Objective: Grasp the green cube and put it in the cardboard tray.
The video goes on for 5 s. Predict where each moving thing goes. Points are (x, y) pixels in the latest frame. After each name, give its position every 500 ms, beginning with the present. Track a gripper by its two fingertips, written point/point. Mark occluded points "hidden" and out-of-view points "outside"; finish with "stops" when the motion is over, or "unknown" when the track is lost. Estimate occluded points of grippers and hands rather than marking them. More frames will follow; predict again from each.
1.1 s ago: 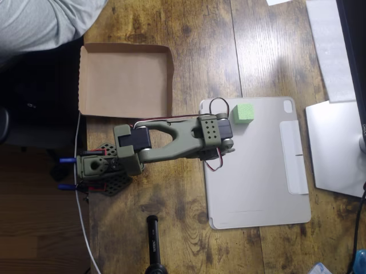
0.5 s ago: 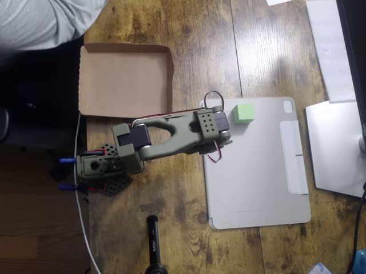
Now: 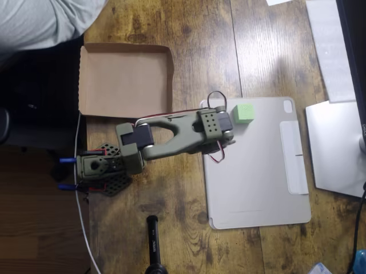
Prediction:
green cube: (244, 114) (244, 114) (244, 114) (244, 114) (244, 114) (244, 114) (244, 114) (241, 115) (236, 114) (212, 102) (186, 92)
gripper: (168, 153)/(168, 153) (198, 138)/(198, 138) (213, 122)/(213, 122) (218, 115)/(225, 112) (229, 116)/(240, 111) (229, 122)/(247, 115) (223, 124)/(242, 118) (226, 123)/(239, 118) (226, 124)/(233, 122) (205, 101)/(211, 97) (178, 104)/(183, 100)

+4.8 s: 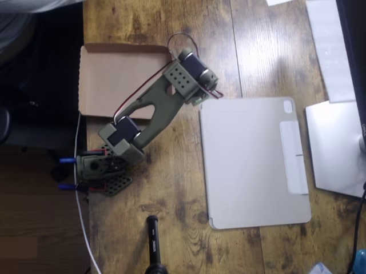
green cube: (194, 94) (173, 88) (152, 83) (151, 89) (131, 99) (126, 101) stops
gripper: (186, 103)/(192, 99) (162, 100)/(166, 95) (144, 97)/(148, 90) (143, 104)/(148, 93) (144, 104)/(153, 86) (174, 119)/(190, 107) (177, 149)/(178, 149) (164, 156)/(164, 156) (159, 158)/(159, 158) stops

